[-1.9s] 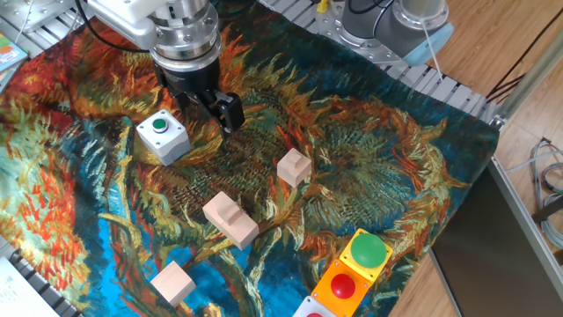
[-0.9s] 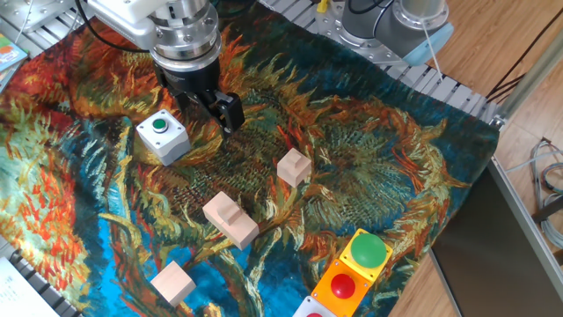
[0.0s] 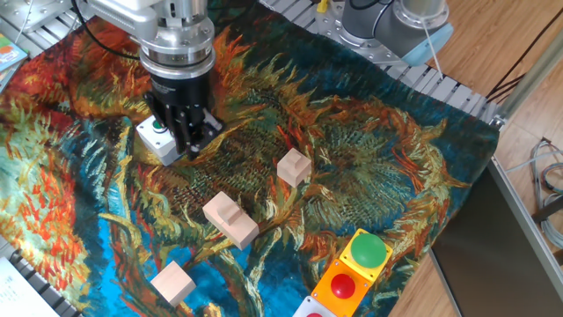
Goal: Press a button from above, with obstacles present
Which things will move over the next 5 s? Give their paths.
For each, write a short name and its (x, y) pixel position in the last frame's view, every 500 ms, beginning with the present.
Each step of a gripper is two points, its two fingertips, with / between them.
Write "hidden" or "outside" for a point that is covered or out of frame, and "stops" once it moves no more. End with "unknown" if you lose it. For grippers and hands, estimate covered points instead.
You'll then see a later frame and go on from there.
gripper: (188, 153)/(187, 152) (178, 156)/(178, 156) (176, 153)/(176, 153) (190, 155)/(171, 146) (208, 156)/(169, 141) (214, 156)/(175, 143) (218, 154)/(180, 141) (225, 147)/(189, 135) (228, 136)/(192, 126) (219, 134)/(185, 124) (207, 128)/(173, 118)

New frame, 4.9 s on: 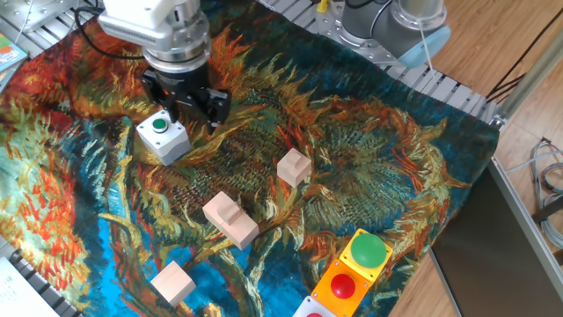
gripper: (211, 130)/(177, 119) (203, 126)/(172, 116) (198, 130)/(169, 119) (193, 134)/(164, 124) (187, 134)/(158, 124) (184, 134)/(156, 125) (185, 133)/(156, 124) (187, 135)/(159, 126) stops

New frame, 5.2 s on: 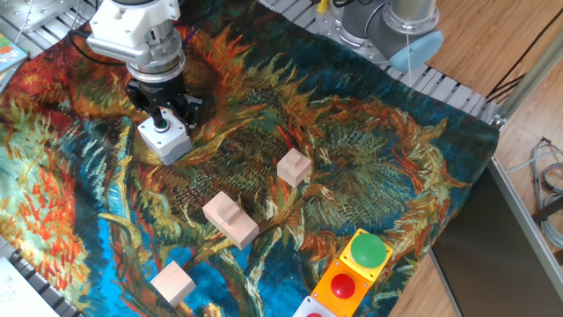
gripper: (189, 133)/(161, 125) (188, 134)/(160, 126) (188, 134)/(160, 127) (188, 135)/(161, 127) (189, 135)/(161, 127) (189, 135)/(162, 128) (188, 136)/(161, 129) (188, 135)/(160, 128) (187, 134)/(160, 127) (175, 131)/(172, 130) (171, 128)/(170, 128)

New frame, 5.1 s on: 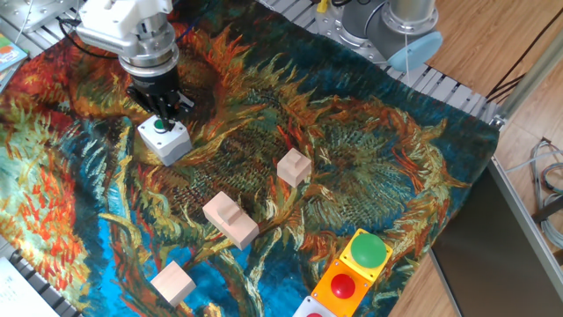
gripper: (170, 128)/(169, 128) (167, 128)/(166, 128) (165, 129)/(165, 128) (161, 132)/(161, 132) (156, 131)/(156, 131) (158, 129)/(157, 129) (160, 127)/(159, 127) stops

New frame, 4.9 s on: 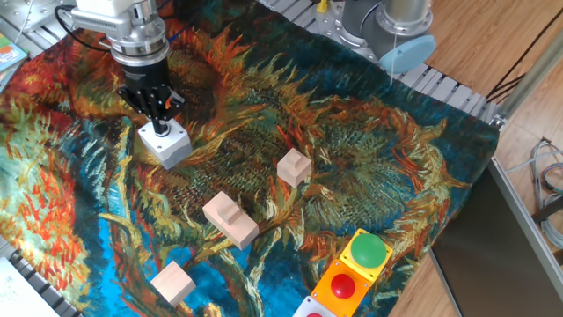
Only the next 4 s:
gripper: (161, 131)/(160, 131) (162, 131)/(161, 131) (159, 129)/(159, 129) (158, 129)/(157, 128) (158, 128)/(157, 128) (157, 126)/(156, 125) (161, 129)/(160, 129) (169, 138)/(168, 138) (179, 152)/(179, 152)

